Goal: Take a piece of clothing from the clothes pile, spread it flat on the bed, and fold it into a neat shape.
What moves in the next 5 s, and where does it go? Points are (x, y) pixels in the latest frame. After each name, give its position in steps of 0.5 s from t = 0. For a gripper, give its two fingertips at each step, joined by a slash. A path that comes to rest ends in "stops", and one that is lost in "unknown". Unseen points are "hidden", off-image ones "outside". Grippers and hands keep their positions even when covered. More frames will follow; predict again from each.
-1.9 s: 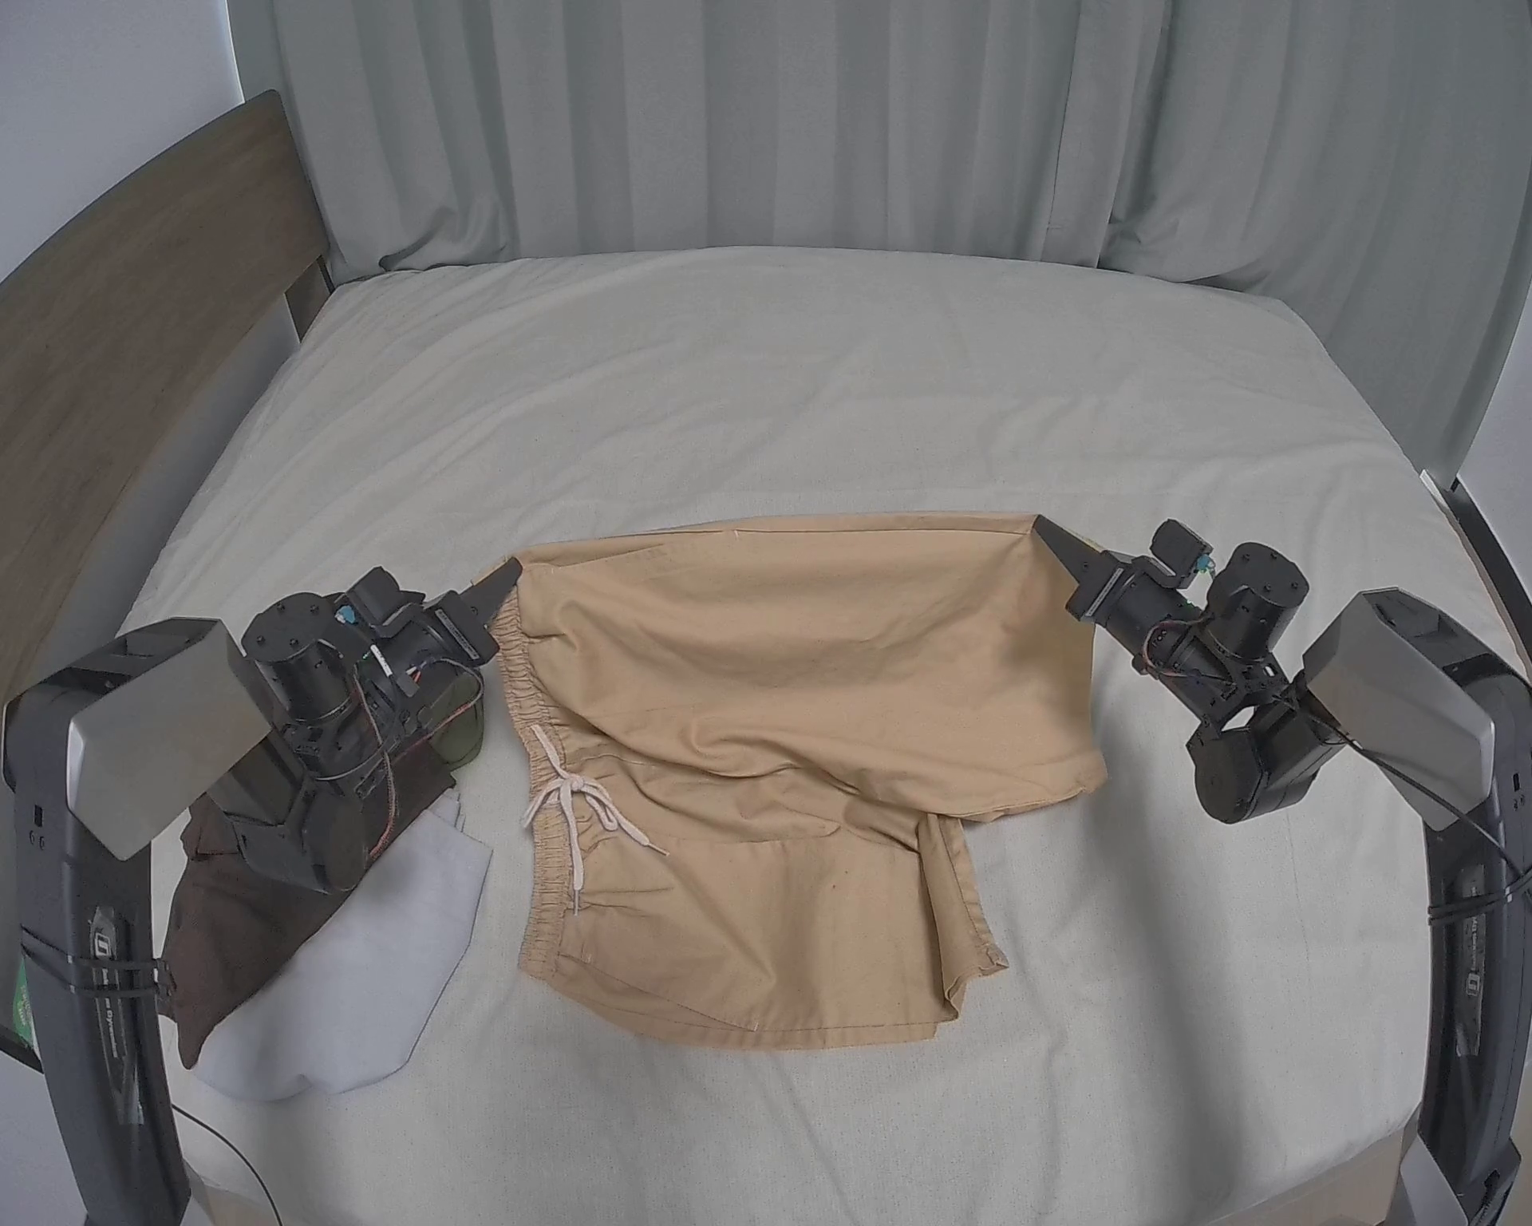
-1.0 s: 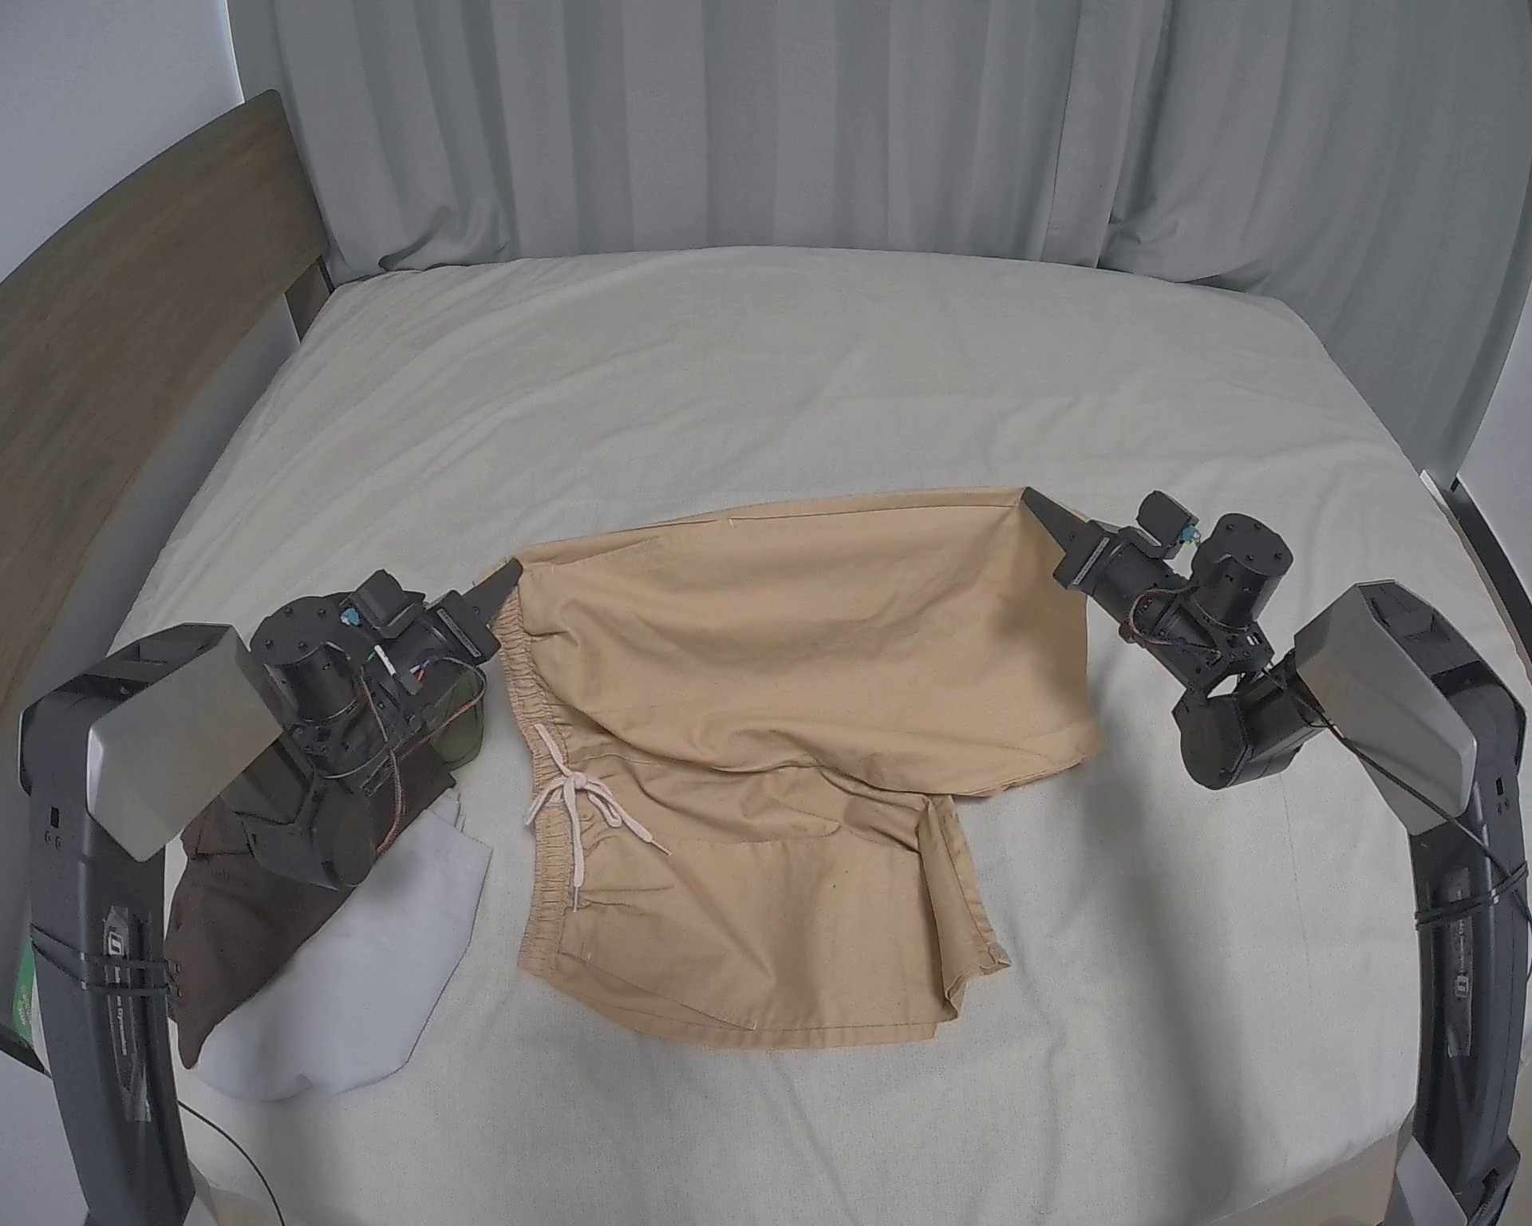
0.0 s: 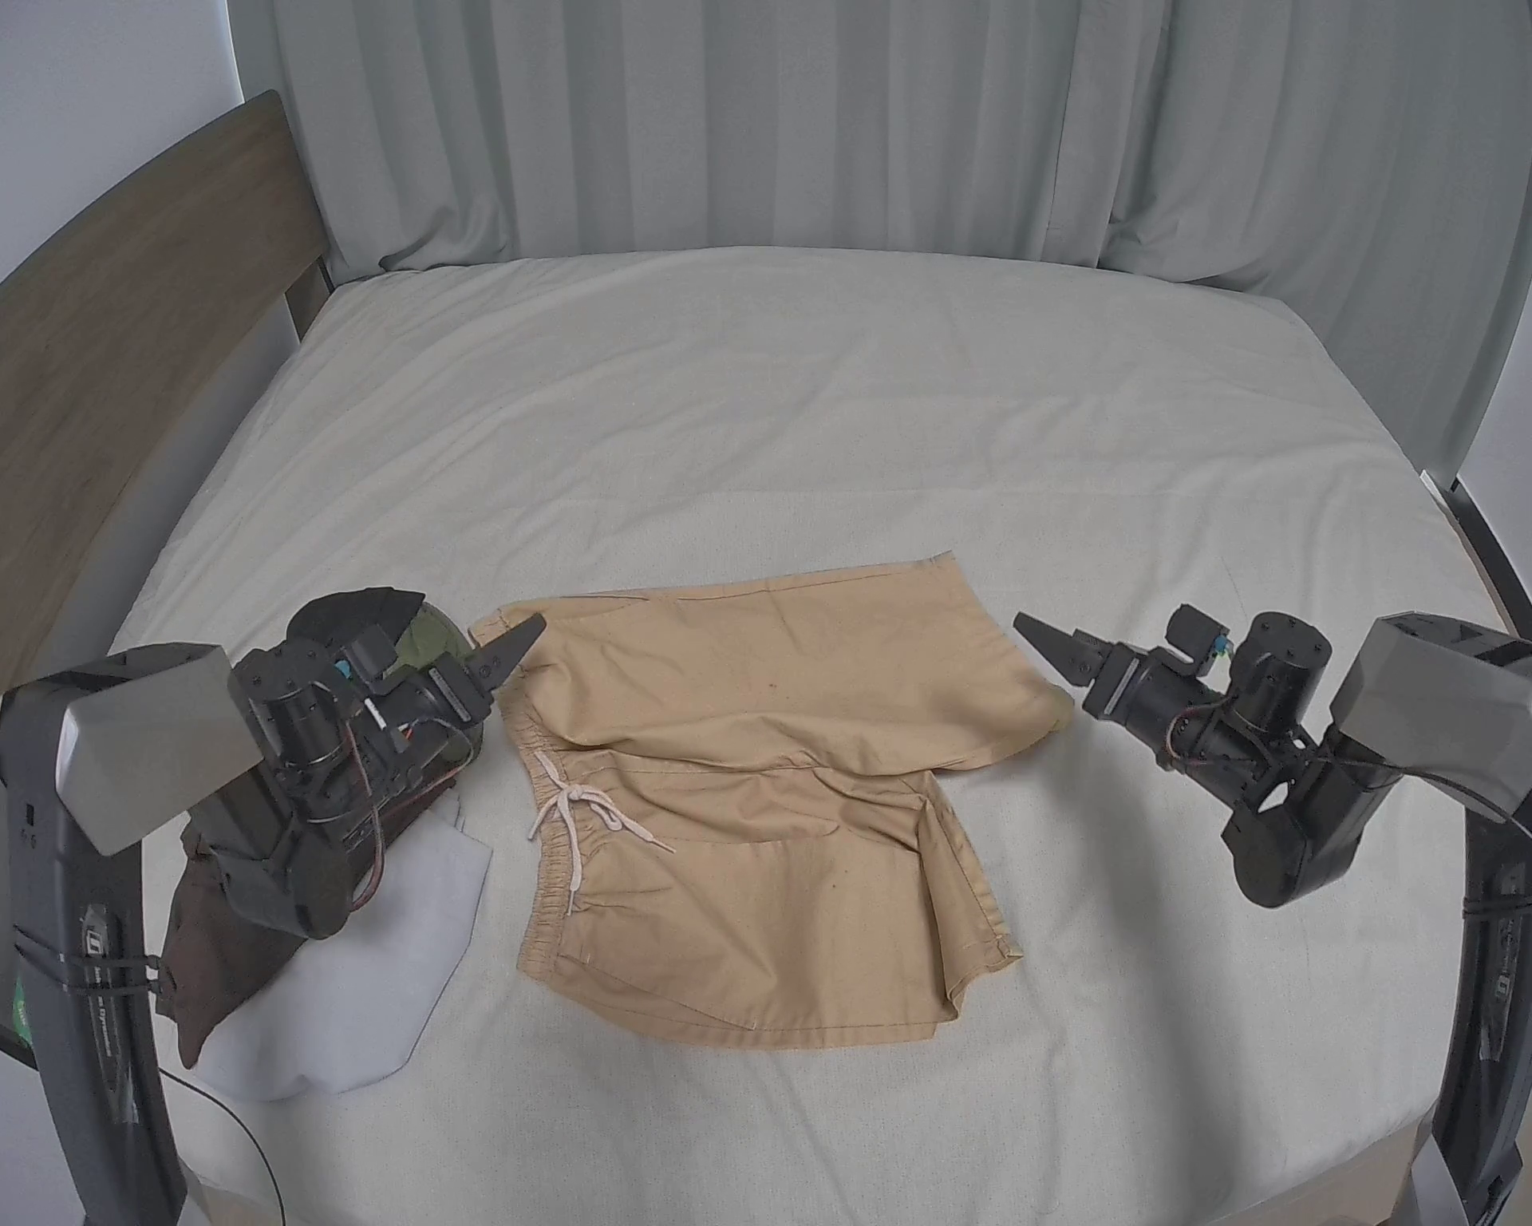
robot's left gripper: (482, 656)/(540, 625) (430, 724)/(493, 731) (412, 700)/(476, 722) (426, 745)/(487, 822) (430, 766)/(494, 855) stops
robot's right gripper: (1022, 615)/(1077, 631) (1031, 739)/(1091, 750) (1016, 758)/(1079, 766) (998, 815)/(1063, 820) (997, 880)/(1063, 884) (983, 900)/(1049, 911) (957, 915)/(1022, 931) (962, 934)/(999, 946) (1008, 926)/(1011, 927) (1065, 872)/(1069, 873) (1070, 848)/(1074, 849)

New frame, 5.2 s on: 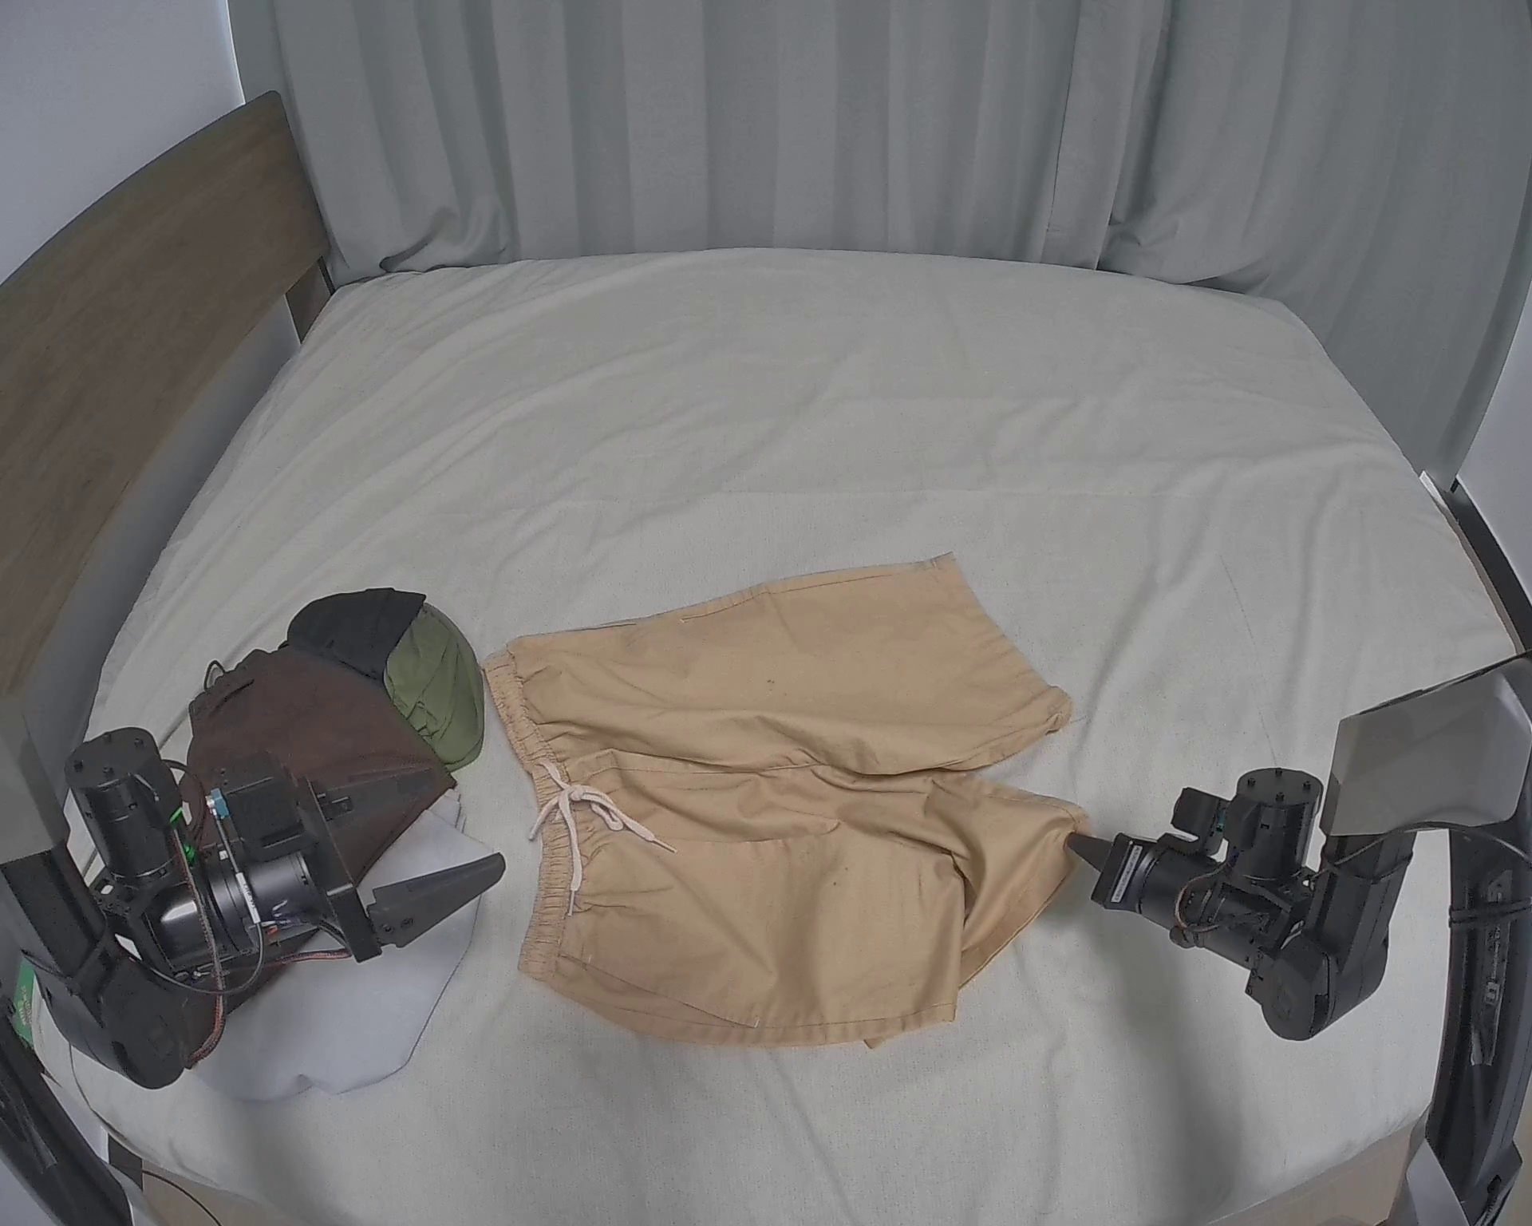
robot's right gripper: (1075, 833)/(1078, 834) (1091, 781)/(1095, 781) (1079, 754)/(1083, 755) (1047, 789)/(1118, 797) (1034, 926)/(1101, 901) (1002, 978)/(1068, 945) (983, 1004)/(1049, 970) (960, 1011)/(1026, 976) (991, 995)/(995, 993) (1049, 1003)/(1053, 1001) (1087, 995)/(1091, 993)

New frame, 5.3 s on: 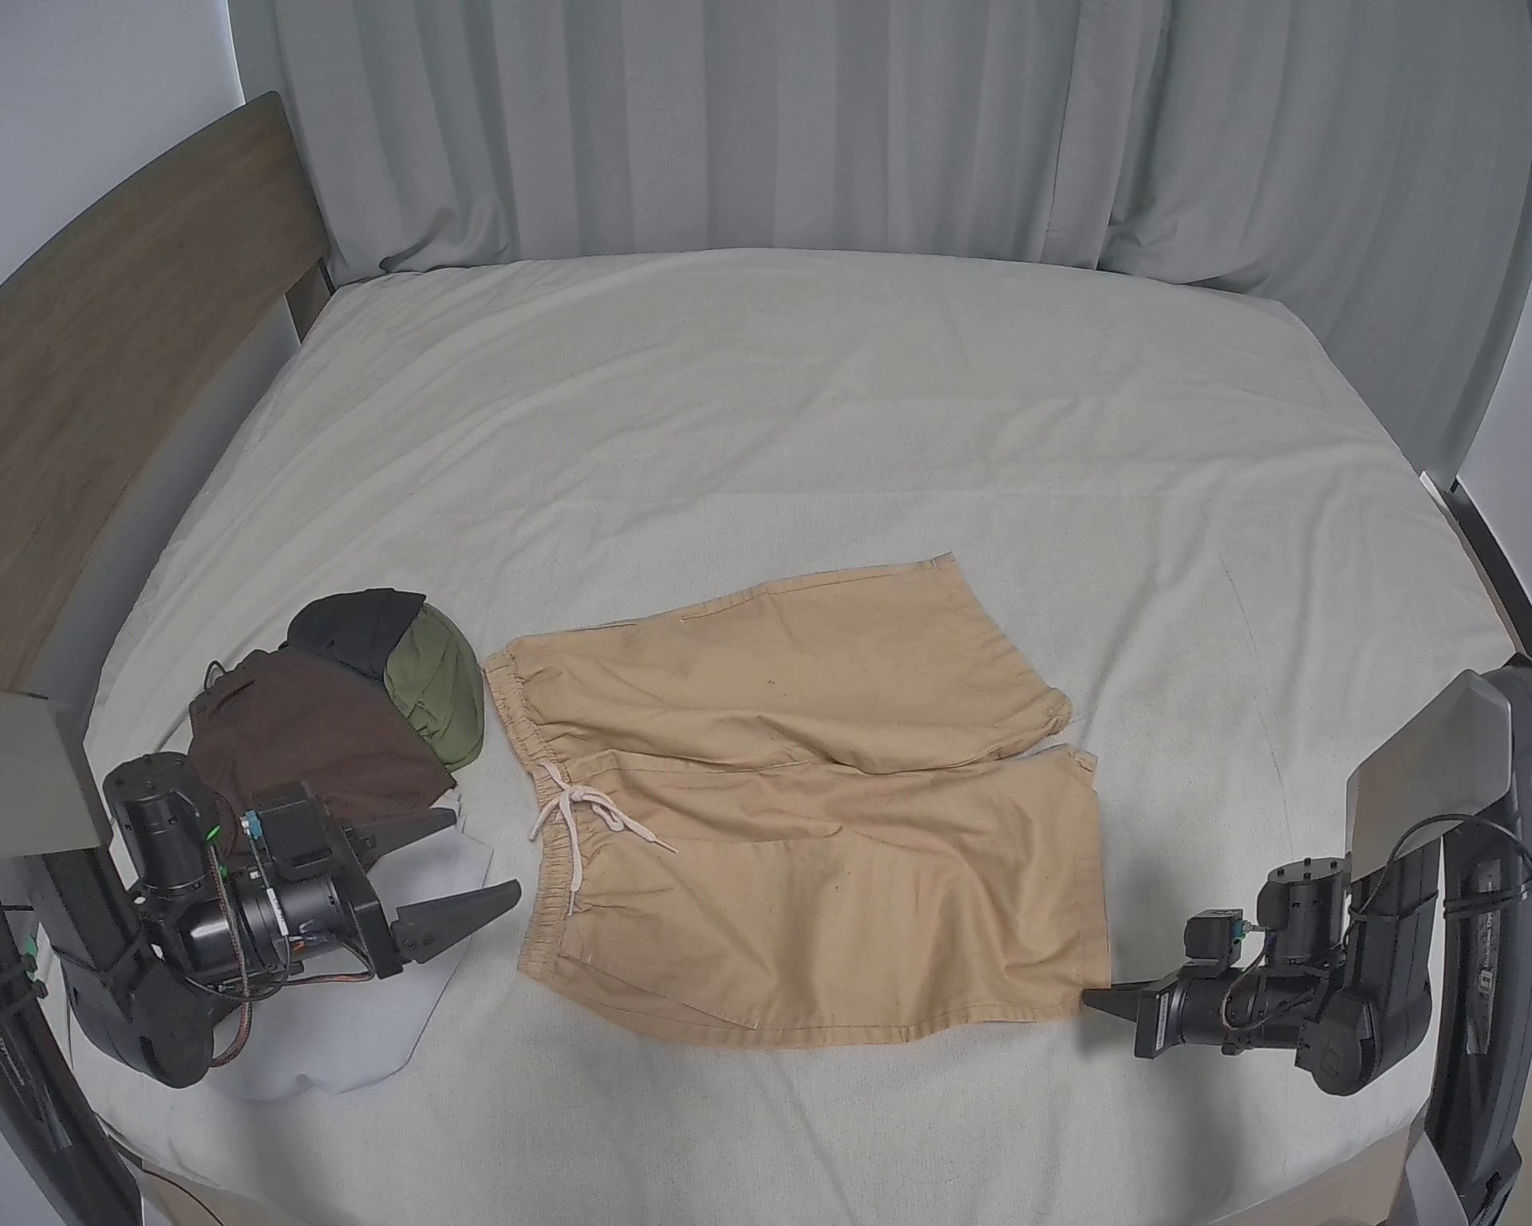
robot's left gripper: (453, 819)/(514, 890) (463, 881)/(523, 927) (475, 916)/(537, 949) (490, 939)/(554, 958) (512, 961)/(581, 975) (525, 960)/(595, 964) (552, 972)/(557, 972) (508, 954)/(513, 955) (501, 1002)/(506, 1004) (473, 991)/(545, 1005) (475, 987)/(547, 1002)
robot's right gripper: (1087, 992)/(1090, 990) (1086, 991)/(1090, 989) (1085, 991)/(1089, 989) (1084, 993)/(1088, 991) (1084, 994)/(1088, 992) (1084, 994)/(1087, 992) (1084, 993)/(1087, 992) (1086, 1003)/(1090, 1001) (1091, 1024)/(1094, 1023) (1057, 1031)/(1120, 996) (1056, 1027)/(1121, 989)

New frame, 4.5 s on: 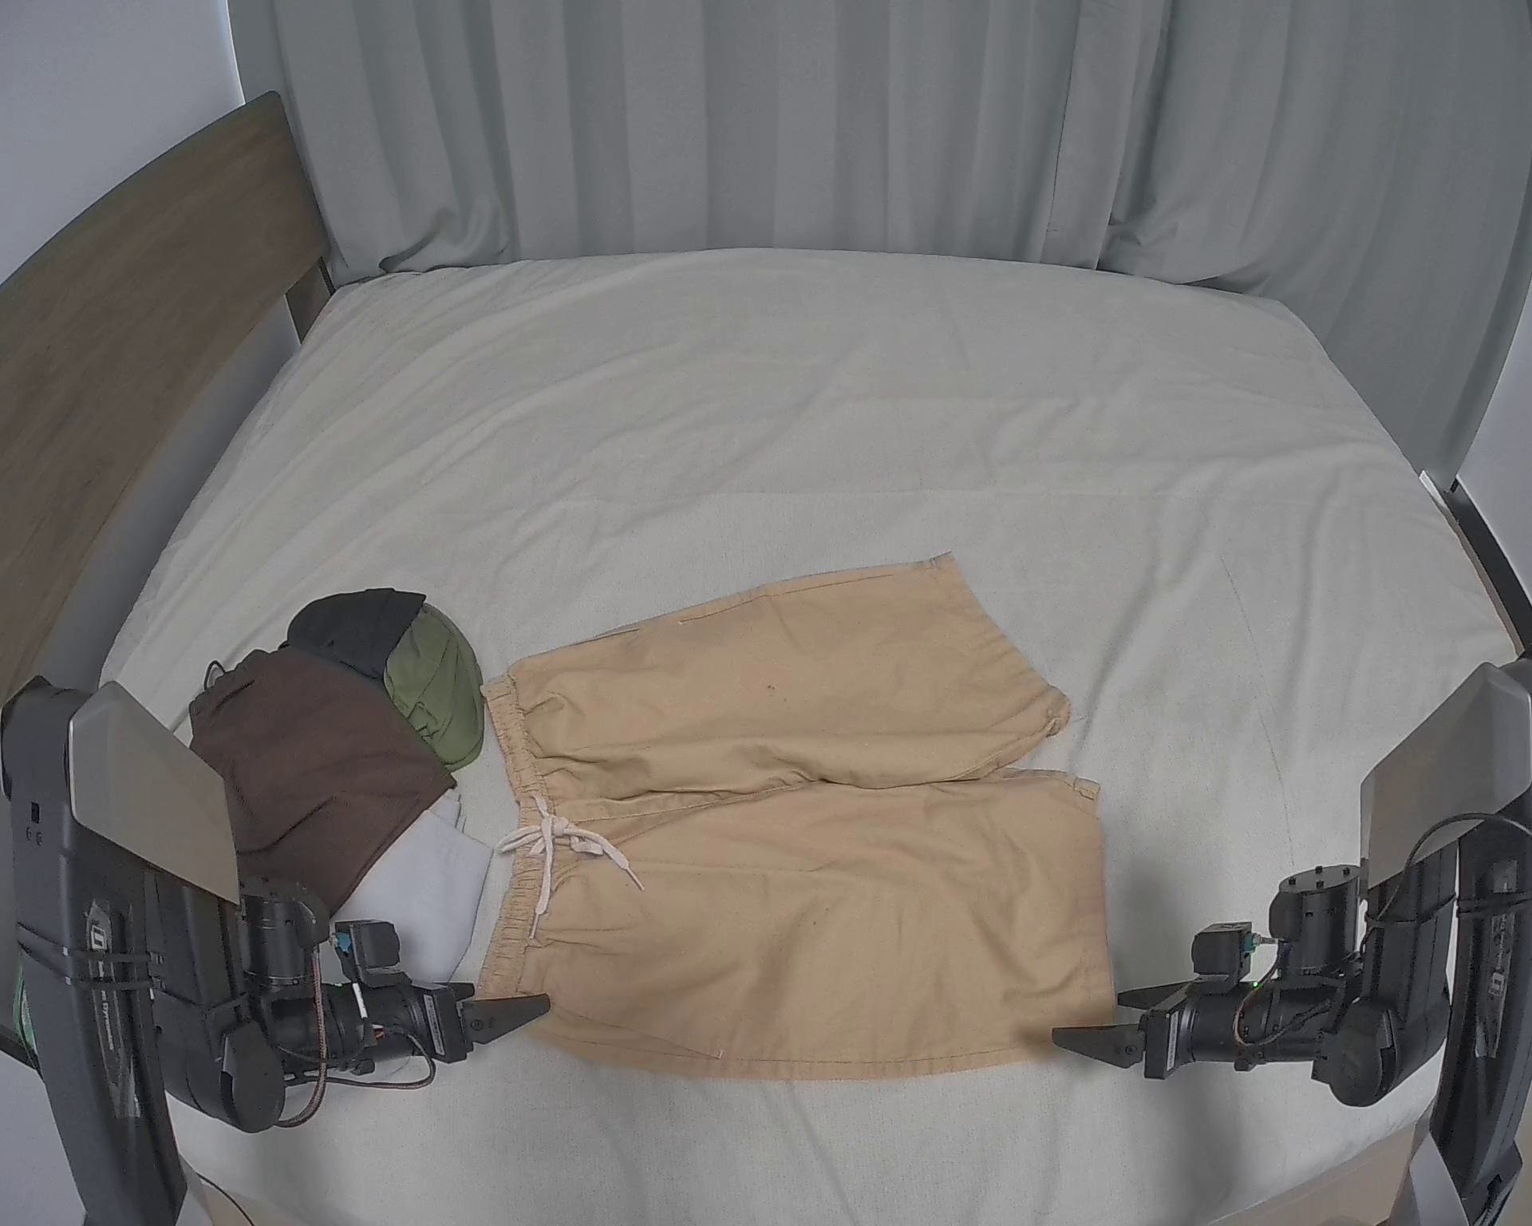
robot's left gripper: (473, 991)/(545, 1005) (475, 987)/(547, 1002) (508, 995)/(527, 1000) (523, 1003)/(529, 1004) (521, 999)/(527, 1000) (516, 1005)/(521, 1007) (491, 1043)/(497, 1046) (504, 1044)/(509, 1047) (509, 1002)/(514, 1005) (508, 965)/(513, 967) (506, 937)/(511, 939)
robot's right gripper: (1057, 1031)/(1120, 996) (1056, 1027)/(1121, 989) (1057, 1025)/(1121, 987) (1052, 1031)/(1118, 994) (1058, 1036)/(1091, 1017) (1073, 1034)/(1078, 1032) (1080, 1062)/(1084, 1059) (1083, 1048)/(1087, 1045) (1081, 998)/(1085, 995) (1081, 972)/(1085, 969) (1079, 926)/(1083, 924)

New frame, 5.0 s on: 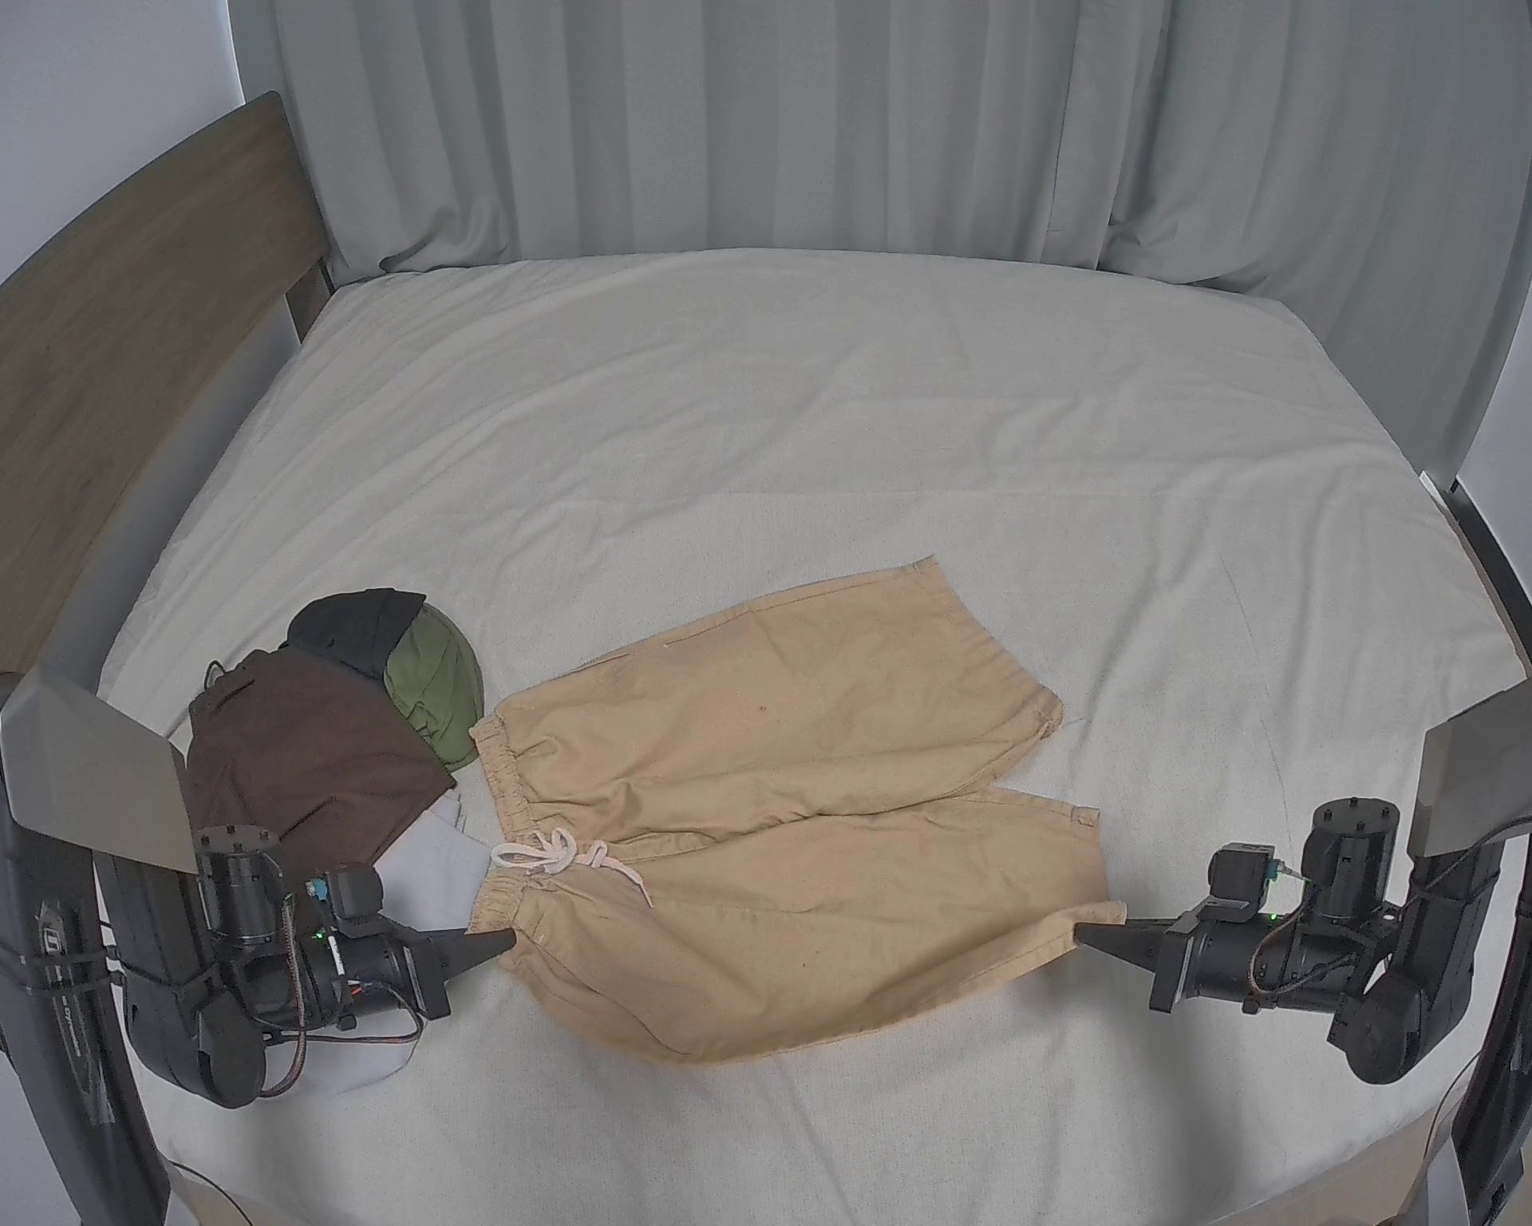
tan drawstring shorts: (790, 819) (787, 798) (785, 792) (784, 784) (791, 765) (796, 753) (802, 741) (807, 730) (807, 723) stops
robot's left gripper: (506, 937)/(511, 939) (501, 911)/(507, 912) (502, 898)/(508, 900) (499, 885)/(504, 886) (491, 865)/(496, 865) (488, 853)/(493, 853) (483, 834)/(488, 834) (475, 810)/(480, 809) (476, 807)/(481, 806) (475, 801)/(480, 800) (486, 794)/(491, 793)
robot's right gripper: (1079, 926)/(1083, 924) (1082, 888)/(1086, 887) (1074, 866)/(1078, 865) (1063, 819)/(1067, 818) (1069, 745)/(1073, 744) (1067, 682)/(1070, 681) (1059, 623)/(1062, 622) (1045, 573)/(1048, 573) (1027, 533)/(1030, 534) (1012, 519)/(1015, 519) (1002, 514)/(1006, 514)

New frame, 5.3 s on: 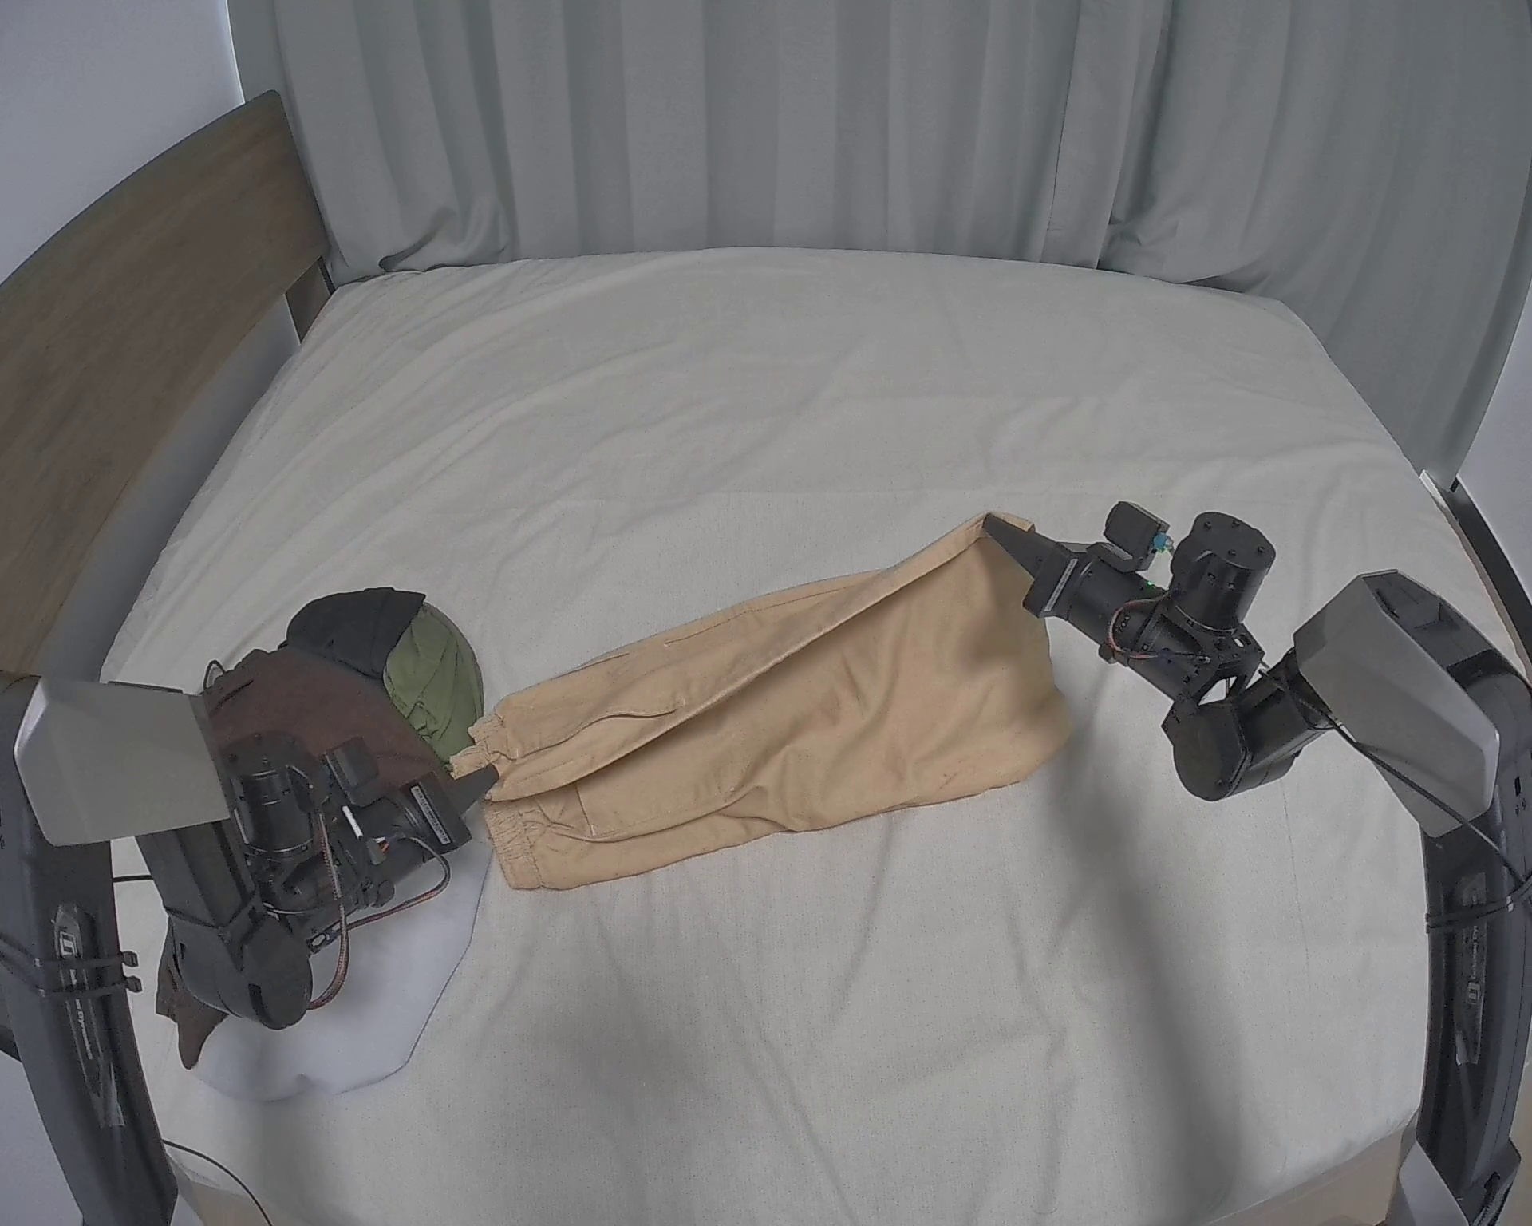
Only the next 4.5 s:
robot's left gripper: (488, 777)/(493, 775) (497, 779)/(502, 777) (455, 773)/(512, 726) (443, 748)/(497, 700) (424, 695)/(479, 644) (441, 672)/(498, 624) (451, 679)/(529, 668) (450, 673)/(543, 700) (442, 670)/(541, 714) (448, 690)/(548, 737)
robot's right gripper: (991, 518)/(995, 518) (980, 537)/(984, 537) (944, 564)/(1004, 569) (936, 604)/(997, 608) (933, 651)/(995, 652) (917, 701)/(983, 700) (901, 739)/(969, 735) (898, 778)/(967, 772) (902, 804)/(971, 799) (894, 782)/(962, 792)

